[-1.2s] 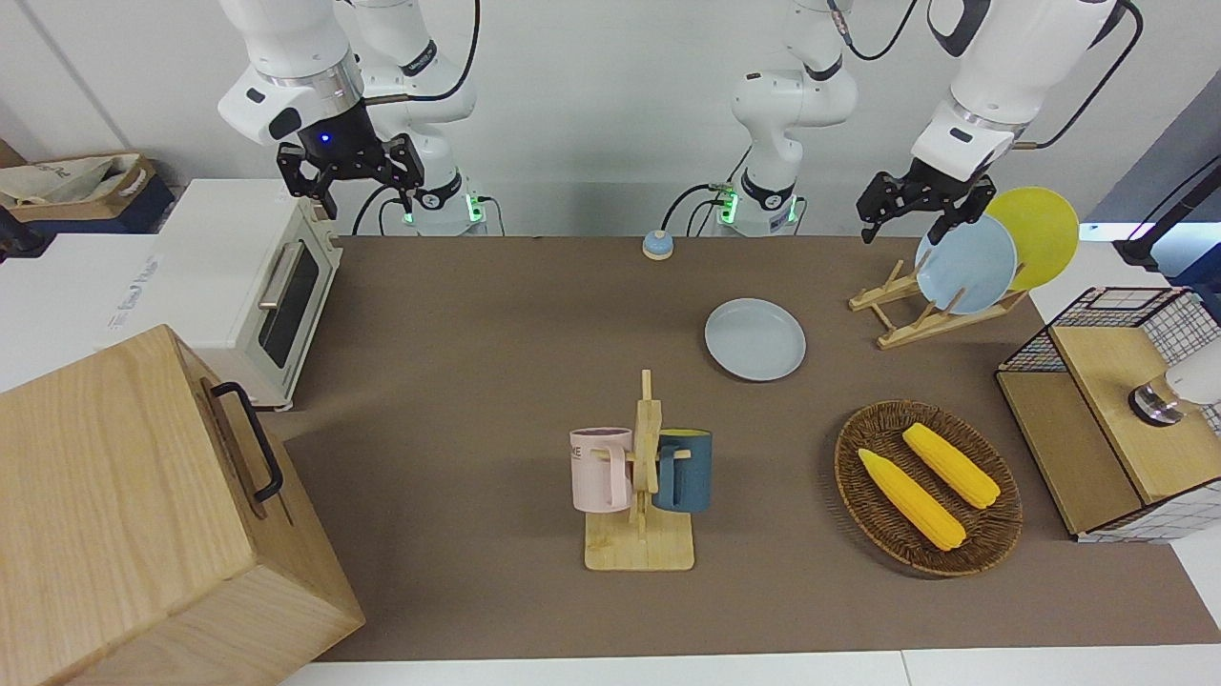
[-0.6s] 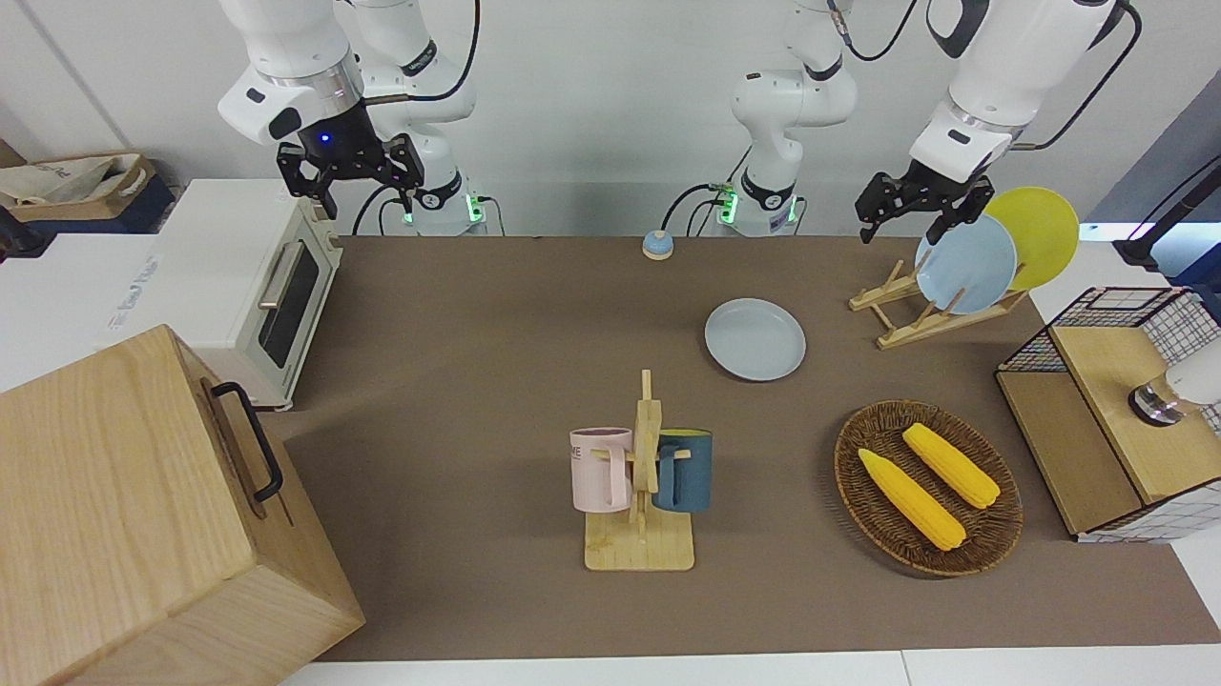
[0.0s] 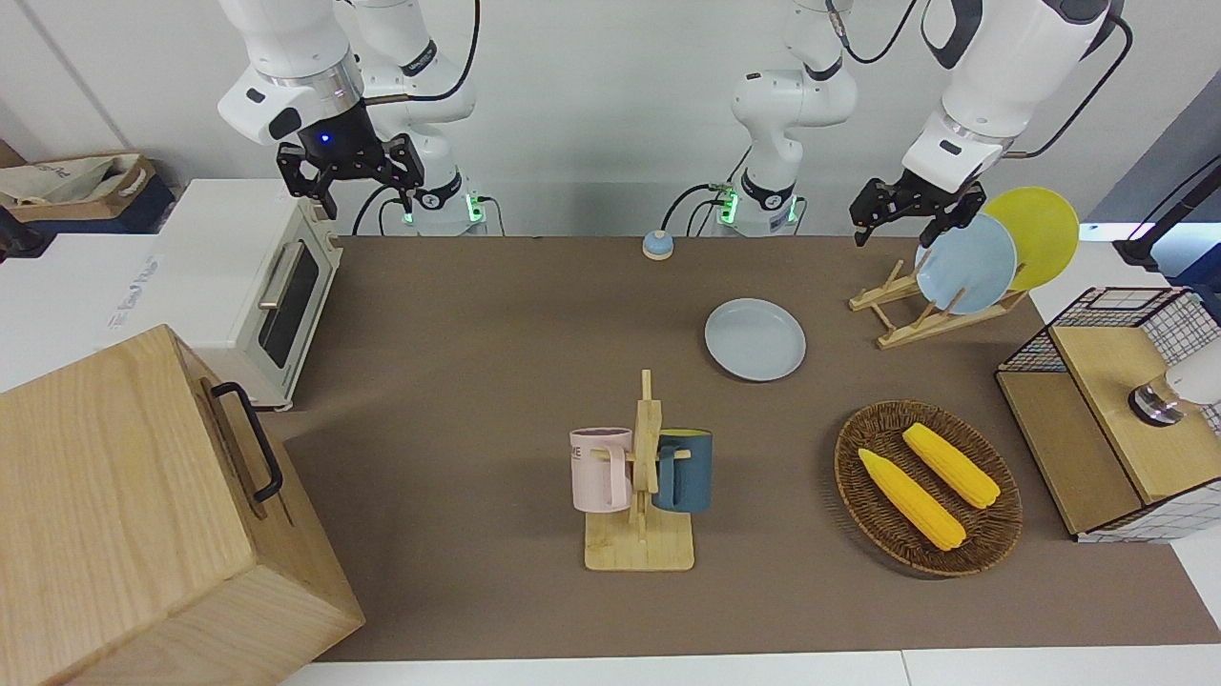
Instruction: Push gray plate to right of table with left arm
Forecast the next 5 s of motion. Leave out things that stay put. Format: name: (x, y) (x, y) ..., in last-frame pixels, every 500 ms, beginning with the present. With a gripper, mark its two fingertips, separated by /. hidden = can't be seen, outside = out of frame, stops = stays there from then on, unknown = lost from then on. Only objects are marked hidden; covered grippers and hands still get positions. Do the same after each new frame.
gray plate: (756, 339) (756, 339) (756, 339) (756, 339) (756, 339) (756, 339) (743, 340) (712, 342) (682, 344) (633, 348) (577, 352)
right gripper: (858, 246)/(925, 246) (843, 254)/(905, 254) (825, 268)/(883, 268) (802, 289)/(857, 289) (784, 309)/(836, 309) (785, 324)/(818, 325) (775, 335)/(794, 337) (747, 338)/(761, 340) (719, 342)/(728, 344) (672, 345)/(680, 347) (618, 347)/(626, 349)

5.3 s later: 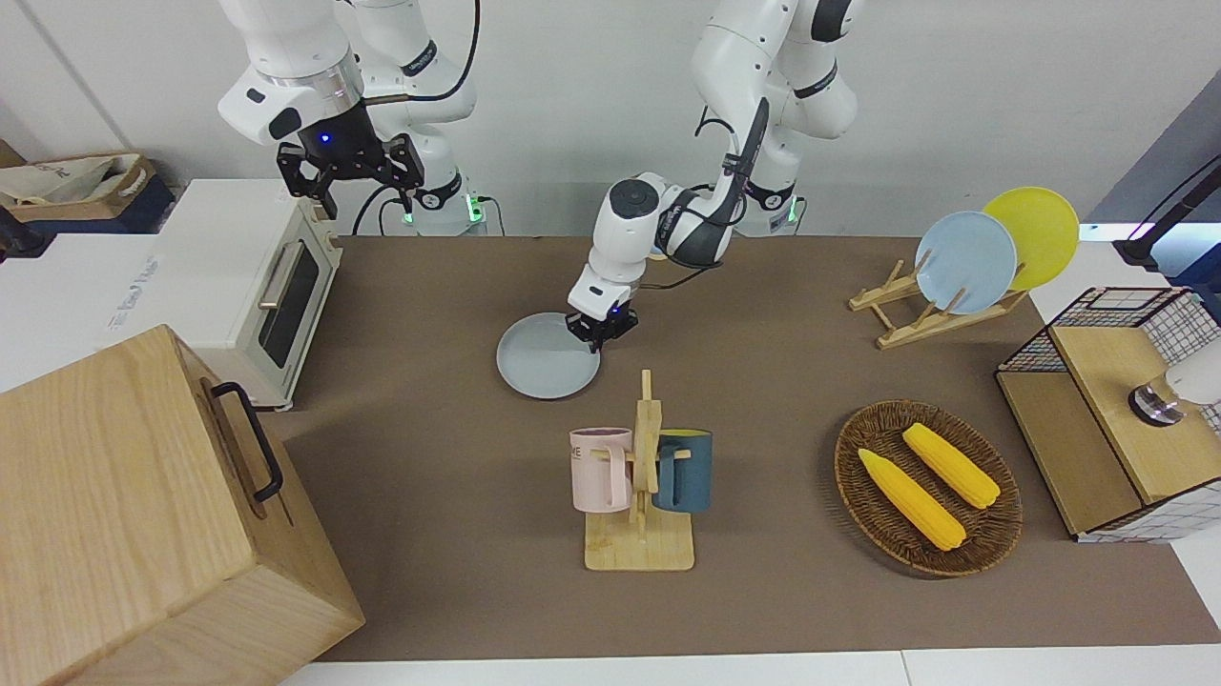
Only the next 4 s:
gray plate: (547, 354) (518, 350) (507, 349) stops
right gripper: (589, 349)/(597, 351) (560, 345)/(568, 347) (549, 343)/(557, 345) (547, 344)/(581, 344) (573, 341)/(619, 337) (625, 329)/(675, 324) (707, 306)/(761, 301) (774, 292)/(834, 288) (833, 270)/(897, 267)

